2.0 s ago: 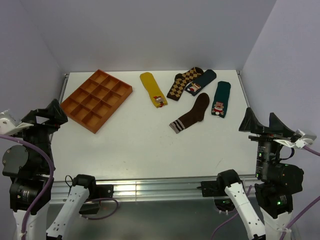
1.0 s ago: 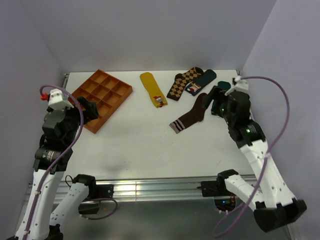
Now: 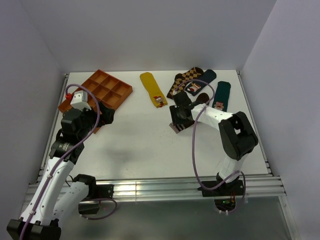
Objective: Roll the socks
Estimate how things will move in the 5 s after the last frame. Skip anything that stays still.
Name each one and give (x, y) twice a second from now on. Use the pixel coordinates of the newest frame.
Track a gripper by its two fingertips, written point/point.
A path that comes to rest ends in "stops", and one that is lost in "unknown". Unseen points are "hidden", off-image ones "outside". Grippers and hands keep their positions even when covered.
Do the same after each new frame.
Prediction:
brown sock with striped cuff: (191, 115) (188, 117) (181, 122) (179, 124) (179, 124) (178, 124) (177, 125) (176, 126) (173, 128) (170, 130) (169, 131)
robot's left gripper: (97, 113)/(113, 110) (98, 113)/(114, 110) (99, 113)/(115, 110) (100, 114)/(116, 111) (100, 115)/(116, 111) (101, 115)/(116, 111) (101, 115)/(116, 111) (101, 115)/(117, 112) (107, 118)/(122, 115) (117, 125)/(130, 120) (126, 133)/(138, 128)
robot's right gripper: (174, 124)/(182, 123) (166, 132)/(173, 130) (154, 143)/(162, 139) (152, 134)/(159, 130) (155, 138)/(161, 134) (157, 140)/(162, 137) (157, 143)/(161, 140) (158, 142)/(158, 142) (150, 145)/(150, 145) (148, 146)/(148, 146) (151, 146)/(151, 146)

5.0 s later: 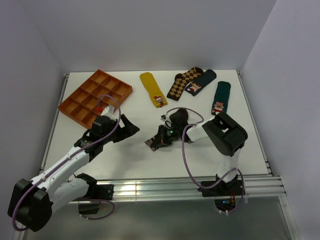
robot's left gripper: (127, 134)/(139, 129) (136, 140)/(144, 135) (142, 147)/(148, 143) (144, 144)/(149, 140) (145, 142)/(150, 138) (146, 141)/(149, 139) (146, 140)/(149, 138) (147, 140)/(148, 138) (147, 139)/(149, 138) (150, 140)/(151, 139) (152, 139)/(152, 139)

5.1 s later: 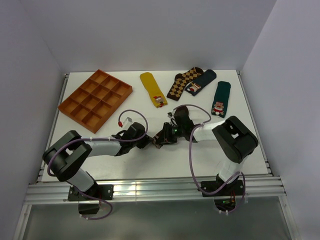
robot's left gripper: (152, 139)/(152, 139) (152, 139)/(152, 139) (152, 139)/(152, 139) (152, 139)/(152, 139) (149, 140)/(150, 139) (141, 141)/(146, 136) (145, 145)/(149, 140) (147, 142)/(150, 139) stops
robot's right gripper: (156, 143)/(158, 143) (155, 144)/(158, 144) (154, 147)/(158, 146) (153, 148)/(157, 146) (155, 147)/(155, 147) (154, 147)/(154, 147) (152, 147)/(152, 147) (153, 147)/(153, 147) (153, 147)/(153, 147) (153, 142)/(157, 142) (154, 149)/(159, 147)

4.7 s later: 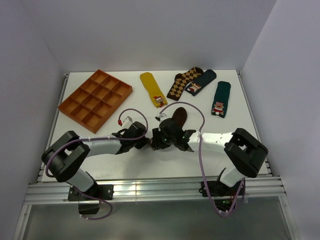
robot's left gripper: (149, 140)/(149, 140) (148, 141)/(148, 141) (148, 141)/(148, 141) (148, 141)/(148, 140) (140, 145)/(146, 139) (143, 143)/(149, 138) (144, 144)/(148, 139) (148, 143)/(151, 140) (152, 141)/(152, 141) (146, 139)/(146, 139) (142, 139)/(142, 139)
robot's right gripper: (152, 145)/(157, 144) (152, 149)/(157, 146) (150, 150)/(155, 147) (152, 148)/(152, 148) (156, 146)/(156, 146) (155, 148)/(155, 148) (155, 148)/(155, 148) (156, 148)/(156, 148) (157, 147)/(158, 148) (153, 141)/(159, 140) (154, 143)/(159, 142)

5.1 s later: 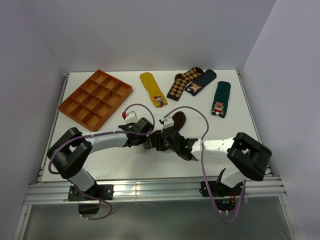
robot's left gripper: (143, 139)/(143, 139) (145, 137)/(145, 137) (145, 137)/(145, 137) (146, 139)/(146, 139) (146, 140)/(146, 140) (146, 140)/(146, 140) (146, 140)/(146, 140) (138, 145)/(144, 140) (142, 141)/(148, 135) (144, 140)/(149, 136) (147, 138)/(150, 135)
robot's right gripper: (154, 143)/(158, 142) (151, 150)/(157, 146) (147, 150)/(154, 146) (151, 146)/(159, 143) (150, 145)/(157, 143) (147, 146)/(154, 144) (151, 146)/(151, 146) (158, 142)/(158, 142) (156, 143)/(156, 143) stops

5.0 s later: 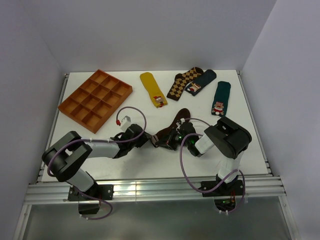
robot's right gripper: (156, 144)/(156, 144) (157, 144)/(157, 144) (157, 142)/(159, 143) (156, 145)/(161, 144) (154, 145)/(159, 142) (156, 148)/(161, 144) (150, 151)/(156, 146) (148, 151)/(154, 146) (151, 149)/(157, 144) stops

